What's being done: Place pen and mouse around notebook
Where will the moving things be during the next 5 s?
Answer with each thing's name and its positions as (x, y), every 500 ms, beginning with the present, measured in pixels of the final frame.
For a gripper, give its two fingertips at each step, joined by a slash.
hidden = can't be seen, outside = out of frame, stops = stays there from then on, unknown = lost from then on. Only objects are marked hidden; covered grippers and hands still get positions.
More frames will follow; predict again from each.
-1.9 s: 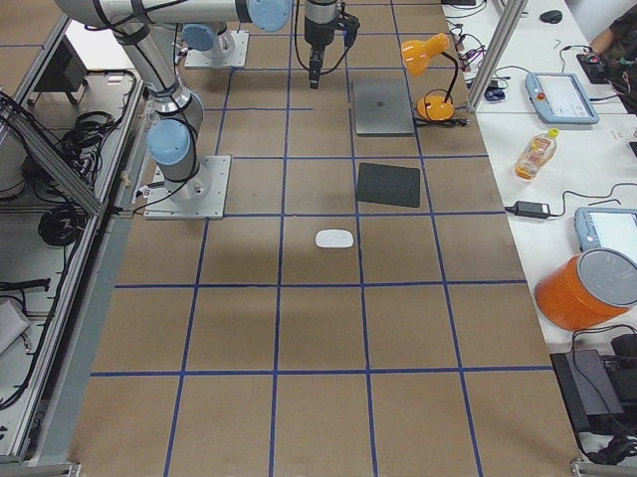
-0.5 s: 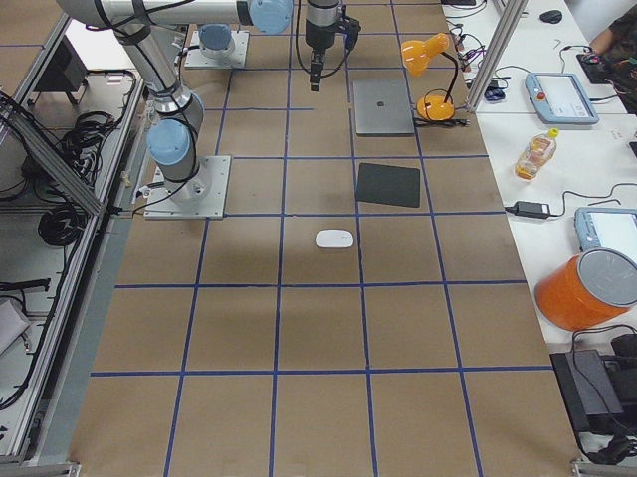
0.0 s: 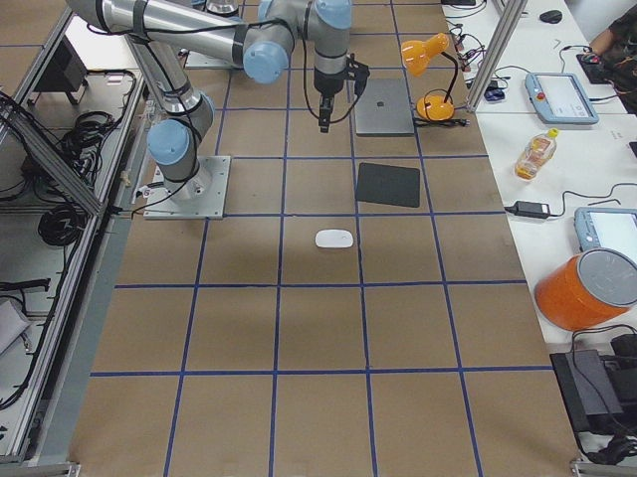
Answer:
pink pen: hidden hidden hidden (323, 21) (324, 26) (326, 42) (325, 61) (325, 78) (325, 95) (325, 101) (325, 105)
robot's left gripper: outside/(326, 11) (326, 13)/(325, 23) (326, 20)/(326, 25) (326, 22)/(326, 24) (326, 27)/(327, 29) (327, 43)/(329, 44) (324, 62)/(328, 63) (323, 86)/(327, 87) (326, 99)/(331, 99) (327, 103)/(331, 104) (328, 87)/(348, 91)
robot's right gripper: (329, 111)/(325, 132) (325, 167)/(322, 190) (328, 195)/(327, 219) (328, 201)/(328, 226) (336, 213)/(338, 238) (340, 225)/(343, 250) (341, 229)/(343, 255) (339, 229)/(340, 254) (335, 229)/(335, 253) (337, 231)/(336, 252) (338, 234)/(337, 249)

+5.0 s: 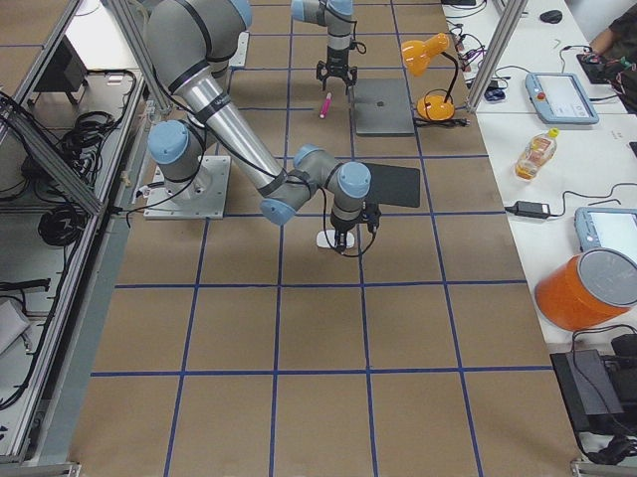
white computer mouse: (335, 238) (353, 221) (372, 202) (387, 186) (388, 184) stops
robot's left gripper: (328, 86)/(348, 90) (330, 35)/(346, 46) outside/(335, 12) outside/(334, 4) outside/(336, 3) outside/(337, 3) outside/(337, 3) outside/(337, 2) outside/(339, 1) stops
robot's right gripper: (338, 233)/(337, 249) (350, 222)/(351, 237) (376, 195)/(377, 210) (393, 178)/(393, 191) (394, 176)/(392, 188) (393, 175)/(391, 188) (397, 171)/(395, 189) (390, 141)/(387, 161) (347, 88)/(343, 109) (324, 75)/(319, 95) (316, 81)/(309, 100)

